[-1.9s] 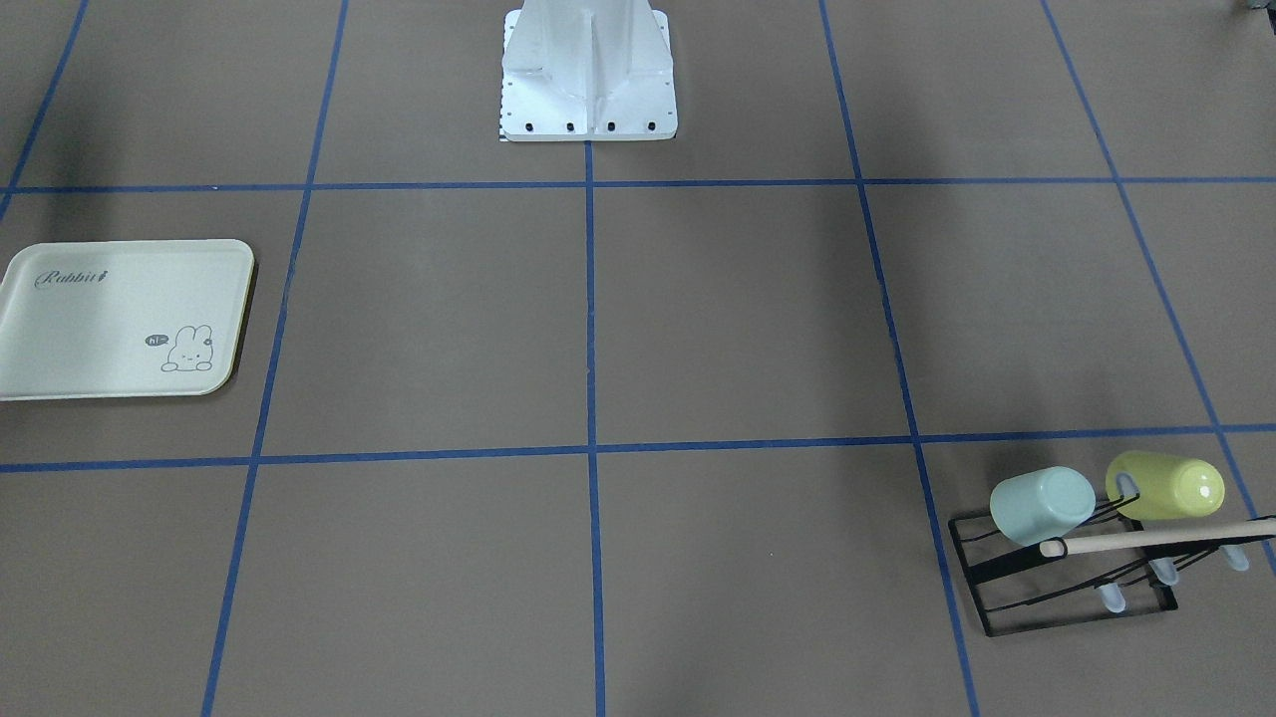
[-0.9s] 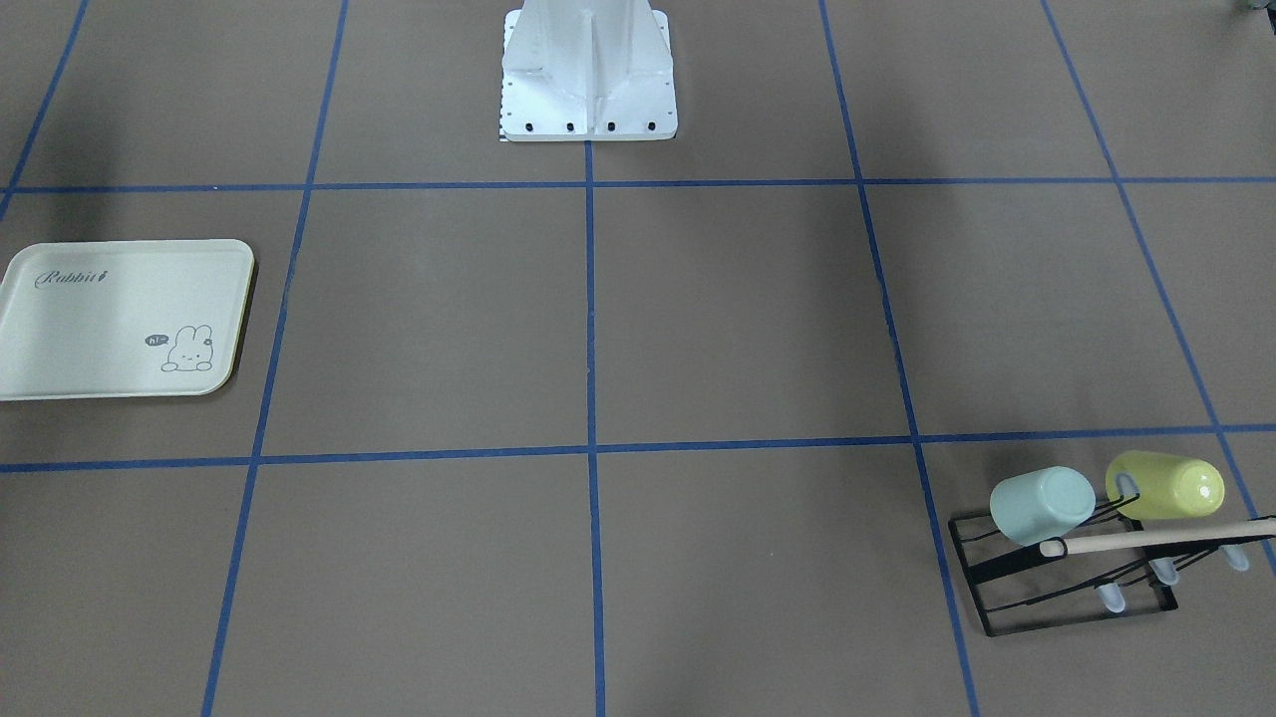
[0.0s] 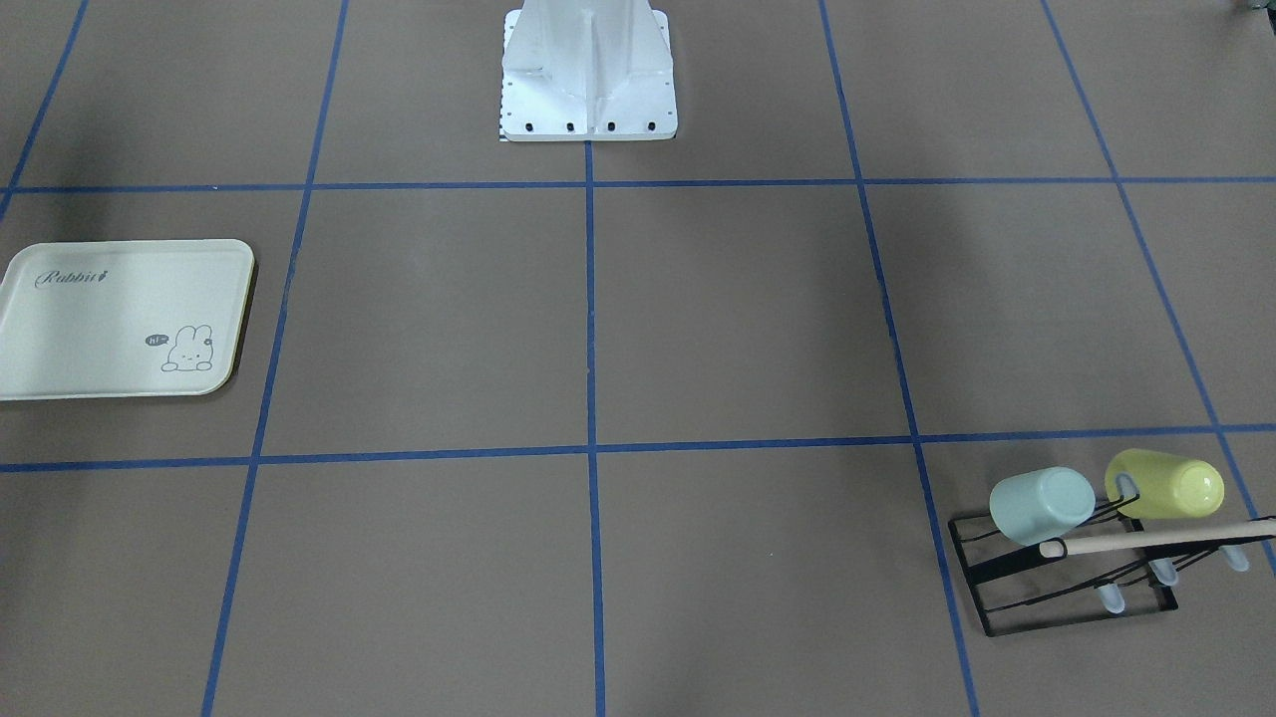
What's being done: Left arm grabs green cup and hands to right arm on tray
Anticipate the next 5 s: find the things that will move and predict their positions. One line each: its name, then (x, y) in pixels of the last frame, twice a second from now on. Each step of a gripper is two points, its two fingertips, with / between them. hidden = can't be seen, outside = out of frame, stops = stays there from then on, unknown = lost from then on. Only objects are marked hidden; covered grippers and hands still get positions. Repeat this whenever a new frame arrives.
pale green cup: (1041, 504) (1041, 504) (1041, 504) (1041, 504) (1041, 504) (1040, 504) (1036, 505) (1046, 496) (1064, 482) (1081, 468) (1055, 443)
robot's left gripper: outside outside (1240, 364)/(1152, 336) (1167, 429)/(1079, 413) (1124, 478)/(1036, 473) (1093, 494)/(1009, 490) (1080, 493)/(1004, 488) (1078, 493)/(1009, 488) (1085, 495)/(1025, 491) (1114, 466)/(1053, 461) (1126, 401)/(1063, 395)
robot's right gripper: outside outside outside outside stops

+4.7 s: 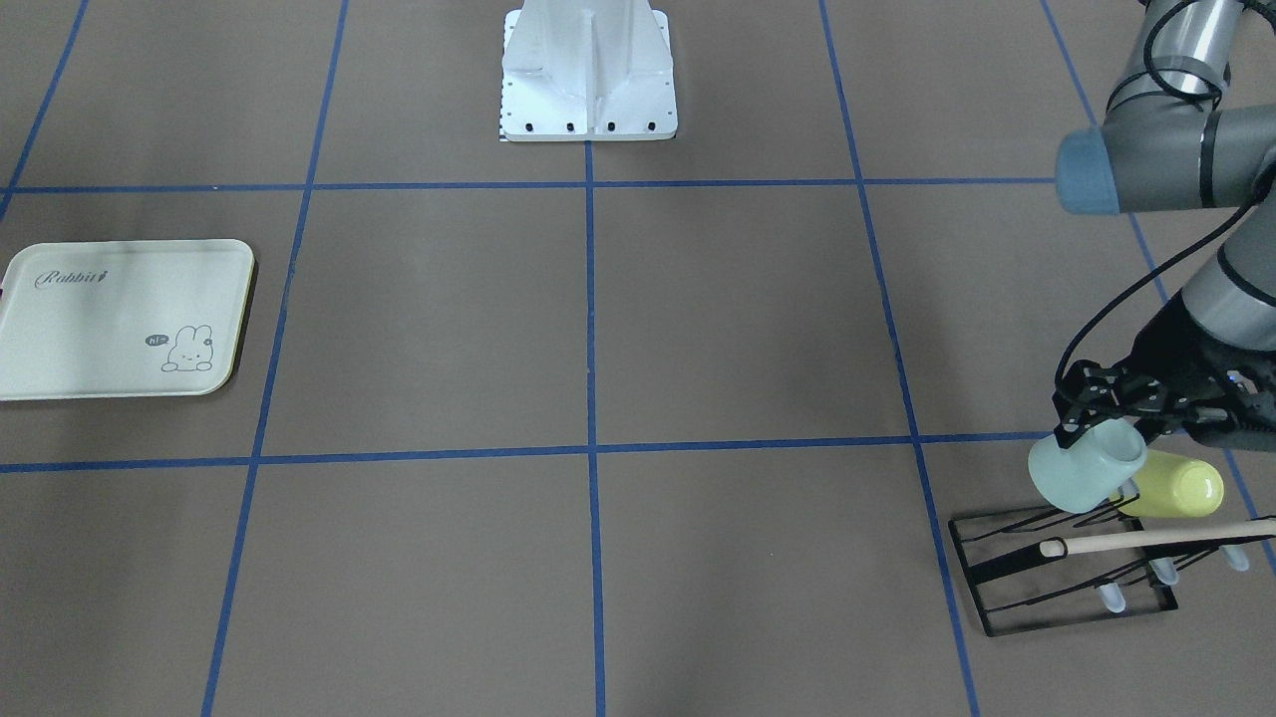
pale green cup: (1087, 464) (1041, 434) (995, 404) (949, 372) (852, 288) (768, 183) (707, 86) (663, 26) (635, 0) (620, 0) (605, 0)
robot's left gripper: (1123, 447)/(1061, 441) (1121, 388)/(1058, 384) (1086, 370)/(1031, 370) (980, 350)/(937, 348) (866, 285)/(834, 274) (797, 172)/(769, 145) (730, 76)/(698, 36) (688, 7)/outside outside outside outside
robot's right gripper: outside (9, 295)/outside (73, 293)/outside (176, 277)/(125, 308) (286, 212)/(260, 265) (379, 73)/(372, 158) outside/(478, 56) outside/(511, 5) outside outside outside

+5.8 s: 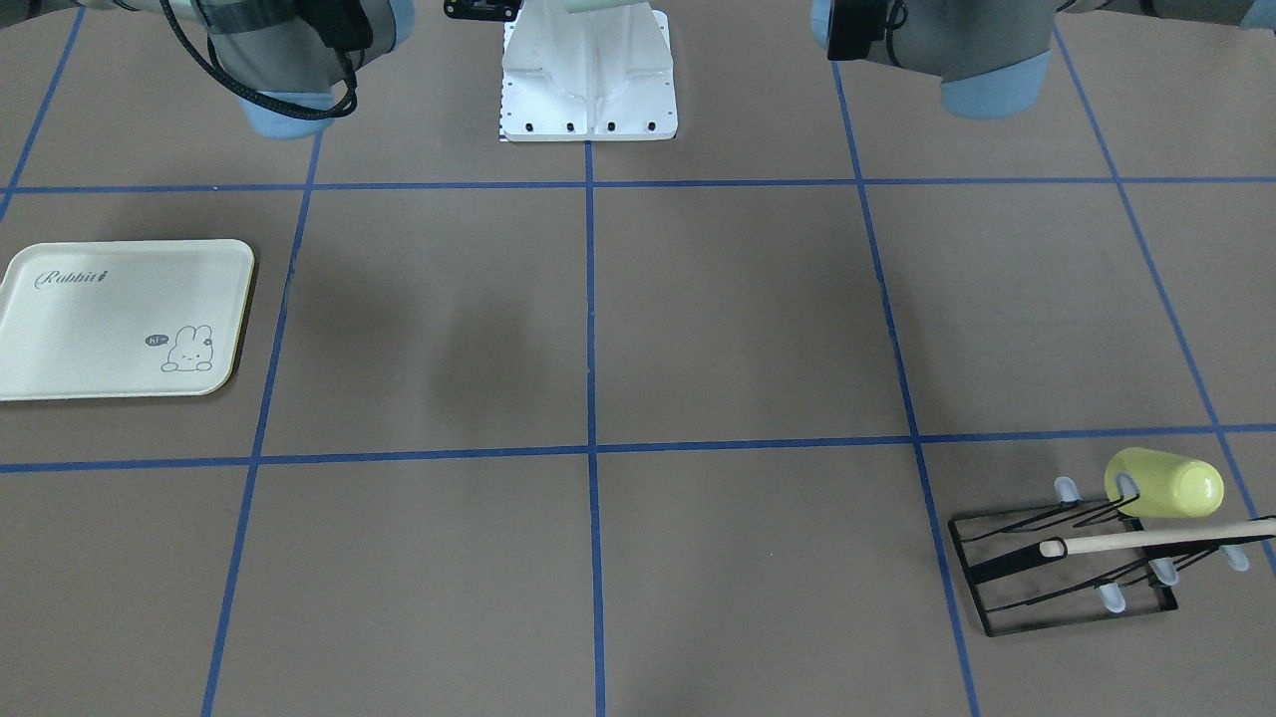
pale green cup: (602, 0) (599, 0) (595, 0) (591, 1) (587, 1) (572, 18) (496, 118) (420, 219) (329, 272) (229, 287) (165, 290)
robot's left gripper: outside outside outside outside outside (649, 1)/outside (656, 19)/outside (665, 72)/(635, 13) (691, 157)/(645, 118) (747, 228)/(690, 202) (881, 286)/(817, 262)
robot's right gripper: outside outside outside outside outside outside (509, 62)/(509, 66) (450, 198)/(449, 201) (353, 288)/(351, 288) (267, 275)/(263, 276) (177, 239)/(173, 239)

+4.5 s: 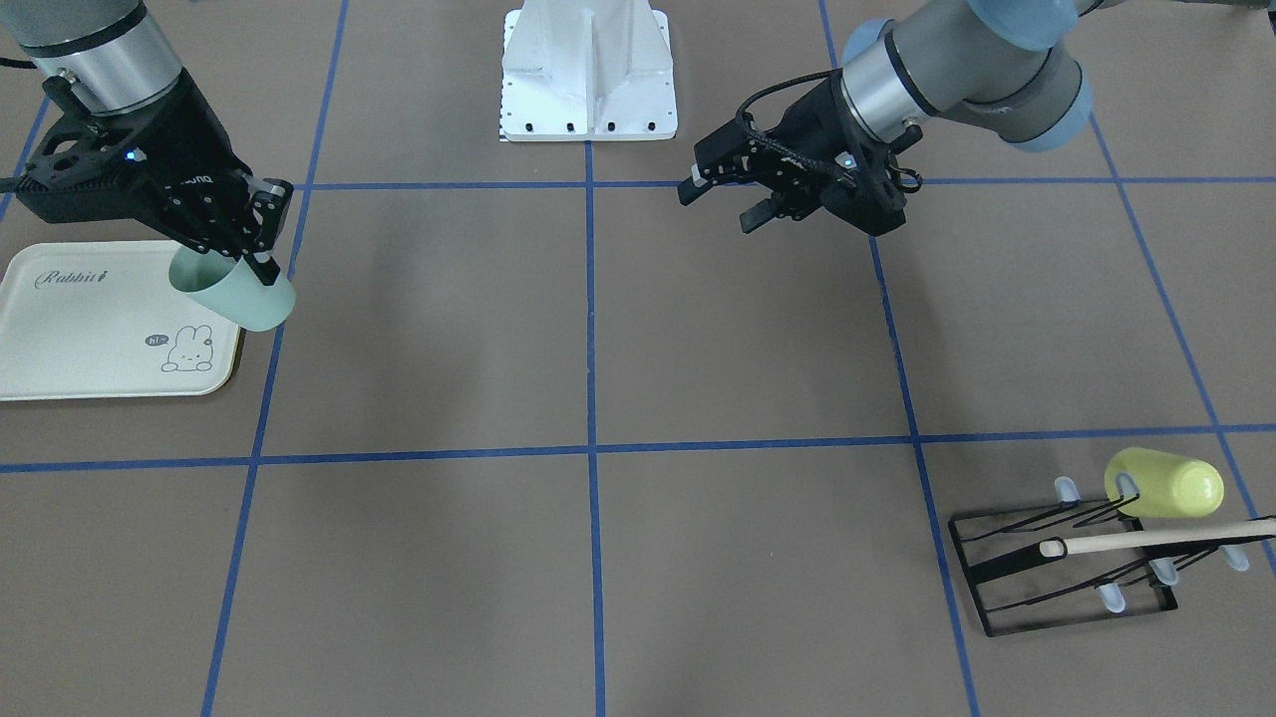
pale green cup: (233, 287) (170, 289) (106, 292) (44, 295) (51, 306) (57, 316) (64, 327) stops
robot's left gripper: (740, 224)/(684, 196) (869, 283)/(805, 259) (1064, 296)/(992, 270) (1243, 293)/(1161, 265) outside outside outside outside outside outside outside
robot's right gripper: (274, 279)/(270, 279) (183, 240)/(178, 240) (112, 235)/(107, 236) (80, 281)/(76, 282) (75, 314)/(71, 315) (89, 322)/(85, 322) (122, 313)/(88, 321) (133, 287)/(59, 307) (66, 279)/outside outside outside

